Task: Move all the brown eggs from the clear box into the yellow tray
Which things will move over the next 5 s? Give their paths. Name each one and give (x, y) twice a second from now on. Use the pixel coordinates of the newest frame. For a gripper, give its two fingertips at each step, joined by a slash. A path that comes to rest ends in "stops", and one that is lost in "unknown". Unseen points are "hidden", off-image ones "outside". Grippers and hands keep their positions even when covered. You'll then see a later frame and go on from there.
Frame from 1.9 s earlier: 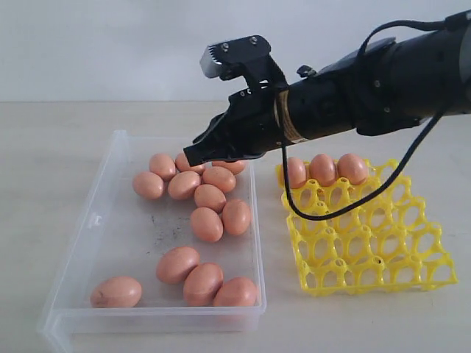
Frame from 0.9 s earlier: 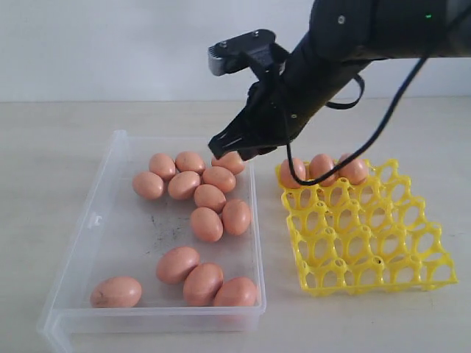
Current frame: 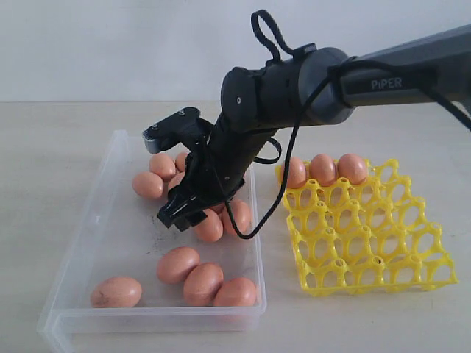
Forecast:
brown egg: (206, 224) (209, 227) hidden (378, 96) (381, 116) (388, 151) (386, 154) (382, 160) (381, 165) stops
brown egg: (184, 185) (184, 185) (186, 184) (192, 188) stops
robot's right gripper: (179, 223)/(206, 200) (189, 235)/(208, 217) (168, 150)/(191, 133) (278, 94)/(307, 84) (384, 114)/(414, 114) (368, 146)/(396, 145) (365, 150)/(392, 149) (364, 154)/(391, 153) (361, 156)/(394, 155) (321, 106)/(355, 96) (213, 170)/(247, 155)

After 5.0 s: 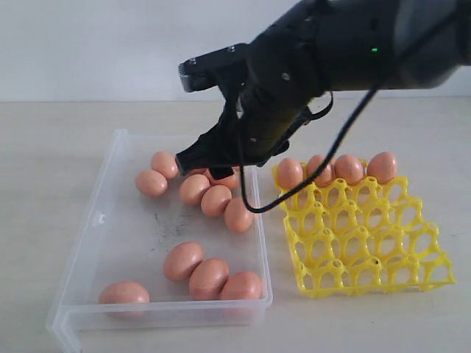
brown egg: (238, 215) (238, 215) (227, 218) (233, 215) (230, 200) (223, 174) hidden hidden hidden hidden (389, 142)
brown egg: (194, 189) (194, 189) (183, 184) stops
brown egg: (216, 200) (216, 200) hidden hidden hidden (208, 195) (207, 198) stops
robot's right gripper: (213, 170)/(247, 155) (211, 214)/(245, 202) (207, 223)/(240, 213) (213, 218)/(242, 202) (221, 217)/(245, 202) (191, 149)/(218, 138) (231, 127)/(260, 115) (298, 146)/(330, 134) (336, 137)/(369, 130) (413, 67)/(444, 37) (313, 144)/(340, 126)

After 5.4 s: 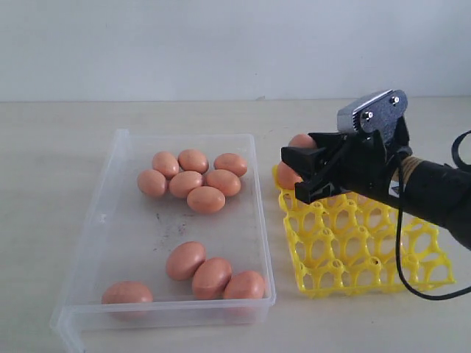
brown egg: (302, 149) (296, 179) (296, 179) (297, 180) (295, 190) stops
robot's right gripper: (285, 153)/(307, 141) (278, 183)/(297, 169) (282, 181)/(302, 168) (281, 182)/(301, 169) (280, 183)/(304, 167) (280, 145)/(307, 130) (244, 141)/(275, 120) (219, 161)/(243, 132) (223, 210)/(227, 177) (197, 209)/(202, 176) (199, 206)/(207, 182)

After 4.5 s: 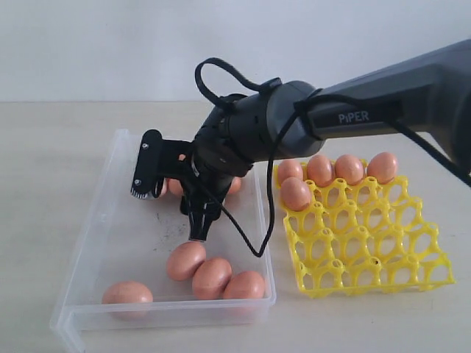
brown egg: (185, 183) (183, 182) (174, 128) (285, 133) (335, 151) (330, 174) (329, 174) (327, 176) hidden (330, 190) (330, 190)
brown egg: hidden hidden (192, 190) (205, 208) (239, 224) (237, 227) stops
brown egg: (224, 182) (228, 182) (231, 182) (235, 191) (237, 196) (239, 198) stops
brown egg: (152, 183) (152, 183) (155, 184) (155, 184) (153, 186) (153, 190) (152, 202) (152, 220) (153, 243) (155, 252) (155, 252)
robot's right gripper: (197, 209)/(202, 176) (199, 206)/(207, 182) (166, 139)/(188, 119) (280, 118)/(307, 107) (319, 156)/(345, 147) (314, 177)/(339, 169) (314, 177)/(338, 169) (313, 178)/(338, 170) (312, 178)/(343, 169) (312, 126)/(346, 117) (243, 130)/(277, 109)

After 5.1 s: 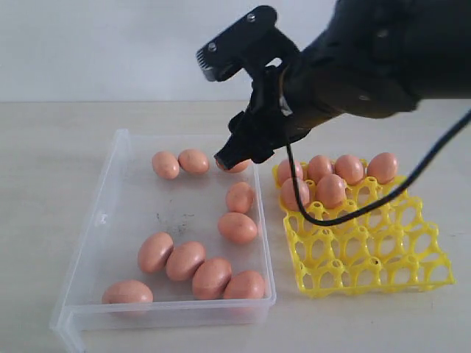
brown egg: (237, 228) (238, 229) (240, 230) (231, 223) hidden (313, 118) (363, 148) (366, 171) (361, 172) (359, 178) (356, 189)
robot's right gripper: (242, 139)/(274, 112) (228, 239)/(244, 206) (221, 242)/(235, 209) (219, 237)/(230, 212) (199, 173)/(220, 154) (288, 124)/(316, 114) (356, 149)/(385, 143) (348, 169)/(374, 164) (343, 172)/(369, 166) (341, 179)/(367, 173) (338, 171)/(376, 163)

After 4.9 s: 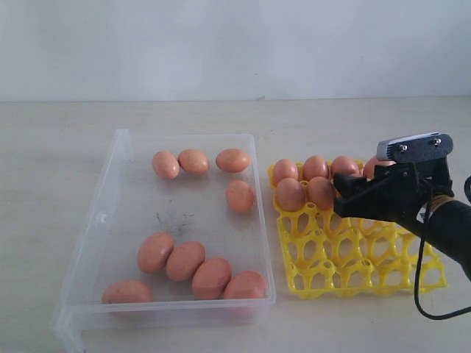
brown egg: (241, 197) (241, 197) (241, 197) (241, 197) (241, 197) (242, 197) (245, 202) (250, 208) (254, 209) (255, 207) (257, 214)
brown egg: (155, 252) (155, 252) (155, 252) (155, 252) (155, 252) (157, 252) (164, 251) (170, 249) stops
clear plastic box: (171, 229) (171, 229) (171, 229) (171, 229) (171, 229) (173, 229) (181, 230) (188, 230) stops
robot's right gripper: (336, 178)/(374, 170) (319, 114)/(340, 108) (233, 101)/(233, 101) (356, 155)/(356, 155) (227, 151)/(227, 151) (212, 183)/(244, 170) (222, 205)/(254, 191) (232, 215)/(257, 201) (234, 216)/(254, 198) (234, 216)/(253, 196) (236, 224)/(261, 197)

